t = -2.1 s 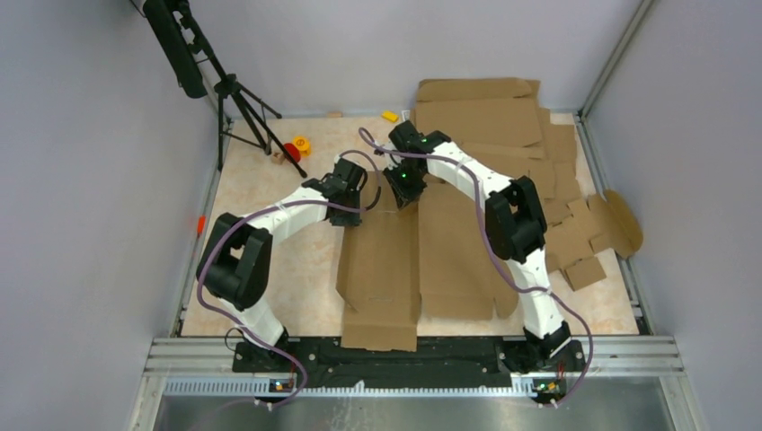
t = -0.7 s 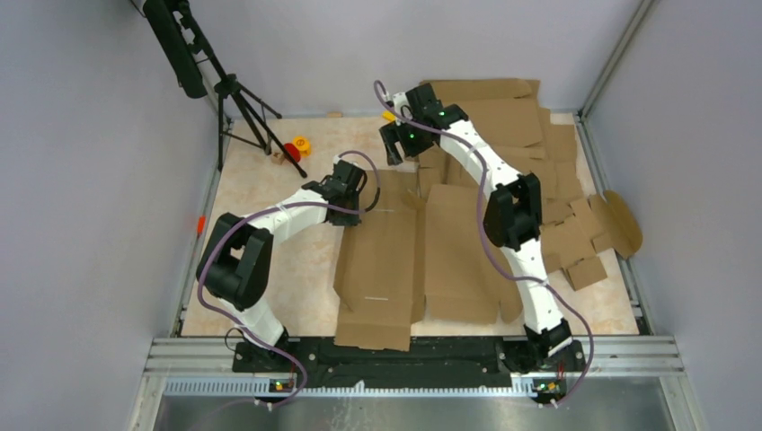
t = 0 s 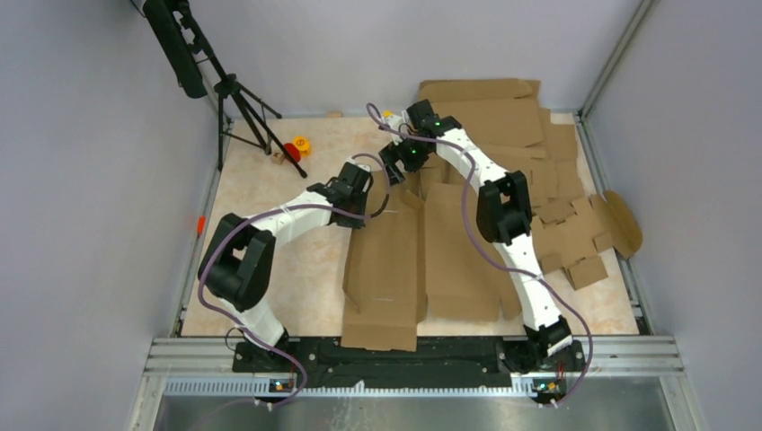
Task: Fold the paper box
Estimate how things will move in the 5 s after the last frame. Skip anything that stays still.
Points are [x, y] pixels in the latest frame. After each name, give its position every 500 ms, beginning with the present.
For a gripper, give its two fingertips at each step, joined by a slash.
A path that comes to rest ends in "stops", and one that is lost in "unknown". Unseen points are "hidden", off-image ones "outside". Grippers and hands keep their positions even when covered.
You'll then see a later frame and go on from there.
brown cardboard box blank: [429, 254] [436, 254] [435, 258] [432, 263] [424, 274] [417, 282] stops
robot's left gripper: [355, 224]/[358, 224] [363, 220]/[366, 220] [362, 218]/[364, 219] [364, 217]/[367, 218] [362, 220]/[377, 221] [356, 226]/[373, 227] [356, 229]/[359, 229] stops
robot's right gripper: [389, 185]/[404, 171] [398, 185]/[409, 175] [406, 174]/[407, 174] [412, 184]/[412, 184] [417, 192]/[417, 192] [420, 194]/[420, 194] [420, 195]/[420, 195] [412, 210]/[412, 210] [411, 222]/[417, 217] [405, 235]/[417, 225] [413, 226]/[422, 221]

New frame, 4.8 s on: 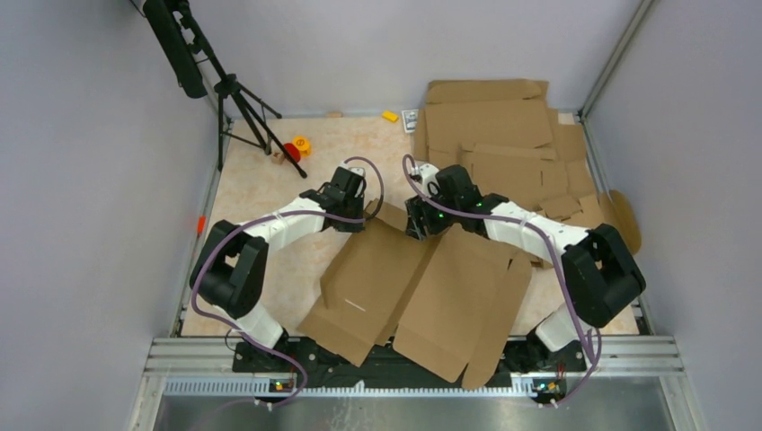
brown cardboard box blank: [417, 287] [418, 287] [419, 285] [419, 284] [417, 285] [415, 284] [412, 272] [423, 272] [442, 283] [441, 287] [441, 289]
robot's left gripper: [360, 229]/[360, 229] [360, 229]/[360, 229] [360, 229]/[360, 229] [360, 229]/[361, 229] [364, 230]/[364, 230] [359, 214]/[359, 214] [356, 198]/[356, 198] [376, 202]/[376, 202] [397, 201]/[397, 201] [403, 203]/[403, 203] [403, 206]/[403, 206]
robot's right gripper: [407, 232]/[421, 223] [418, 222]/[421, 221] [408, 224]/[433, 212] [418, 210]/[428, 205] [418, 217]/[420, 216] [416, 206]/[417, 206] [415, 197]/[416, 197] [428, 201]/[432, 199] [430, 199]/[437, 196] [428, 204]/[446, 198] [441, 213]/[452, 210]

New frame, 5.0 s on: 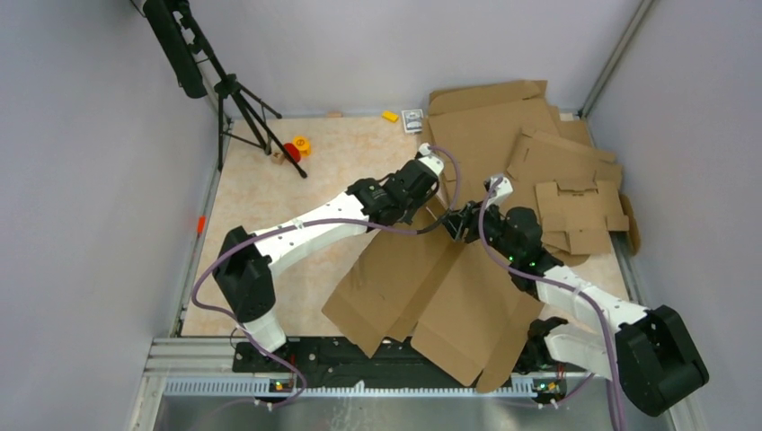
robot's left gripper: [402, 206]/[402, 206] [401, 212]/[401, 212] [399, 219]/[399, 219] [401, 220]/[401, 220] [401, 222]/[401, 222] [402, 221]/[402, 221] [402, 222]/[402, 222] [401, 225]/[401, 225] [398, 231]/[398, 231] stops
robot's right gripper: [440, 215]/[451, 211] [439, 222]/[443, 221] [436, 220]/[438, 219] [435, 223]/[438, 223] [441, 224]/[442, 224] [444, 218]/[448, 217] [447, 216]/[461, 210] [437, 224]/[448, 219] [438, 226]/[439, 226] [436, 228]/[443, 224] [443, 234]/[452, 228]

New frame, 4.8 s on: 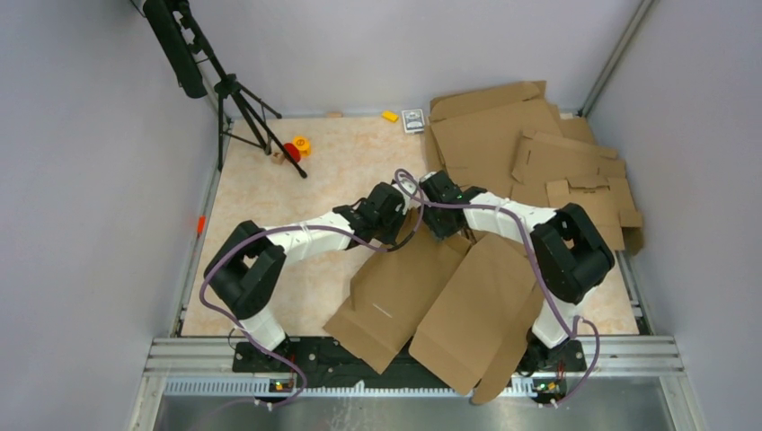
robot's right gripper: [440, 235]/[454, 226] [446, 232]/[450, 230] [445, 234]/[458, 225] [451, 235]/[457, 231] [446, 241]/[463, 229] [459, 245]/[462, 243] [447, 247]/[462, 238] [430, 230]/[444, 221] [423, 217]/[424, 216] [418, 220]/[432, 210] [440, 228]/[466, 219]

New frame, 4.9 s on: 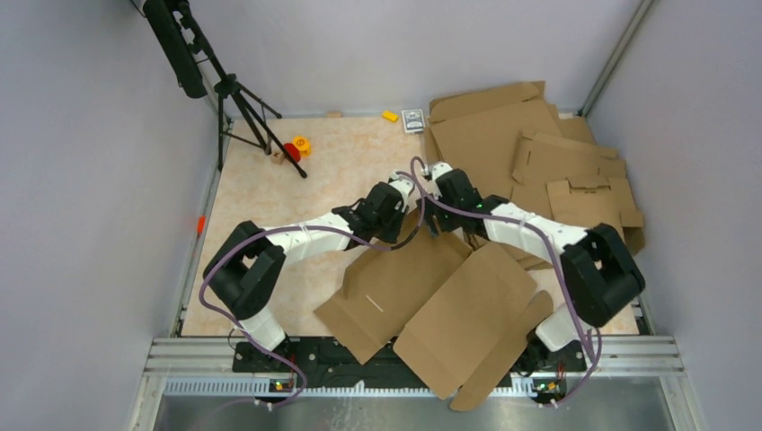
brown cardboard box blank: [433, 305] [433, 305] [431, 304] [428, 299] [425, 295] [417, 292] [413, 291] [414, 293] [411, 292] [405, 289] [397, 283]
robot's left gripper: [393, 230]/[399, 233] [390, 231]/[398, 234] [395, 232]/[399, 234] [391, 230]/[393, 231] [379, 226]/[380, 226] [361, 224]/[363, 225] [364, 226]/[367, 226] stops
robot's right gripper: [430, 225]/[454, 214] [467, 232]/[496, 235] [455, 264]/[478, 272] [446, 258]/[470, 265] [444, 230]/[474, 239] [477, 253]/[508, 266] [489, 278]/[519, 293] [487, 303]/[516, 315] [485, 309]/[509, 320] [489, 299]/[489, 299] [483, 276]/[483, 276]

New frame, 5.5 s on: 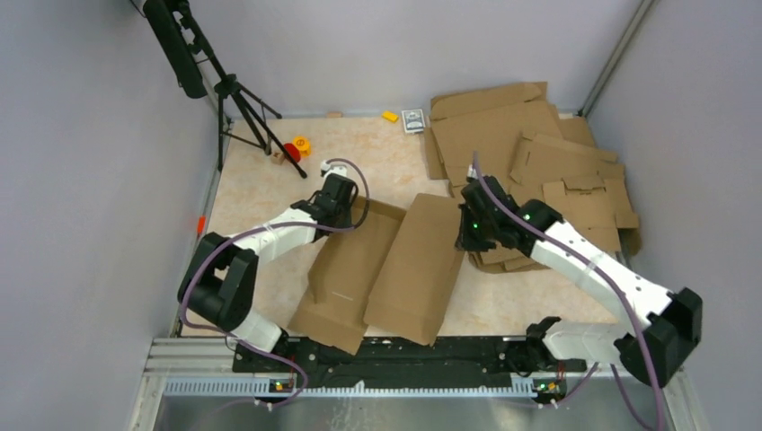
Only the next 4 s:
brown cardboard box blank: [385, 271] [402, 237] [411, 232] [410, 233] [408, 233] [413, 214] [391, 210] [374, 212] [373, 211]
robot's left gripper: [338, 222]/[346, 222] [327, 229]/[336, 227] [323, 242]/[340, 237] [333, 193]/[351, 194] [341, 180]/[360, 191] [346, 199]/[348, 200] [331, 226]/[331, 226] [305, 224]/[305, 224] [306, 233]/[306, 233]
robot's right gripper: [458, 243]/[458, 243] [444, 168]/[444, 168] [430, 168]/[460, 161] [444, 223]/[475, 216] [451, 228]/[483, 220] [450, 229]/[482, 222] [449, 240]/[481, 235] [445, 244]/[476, 248] [441, 239]/[462, 244]

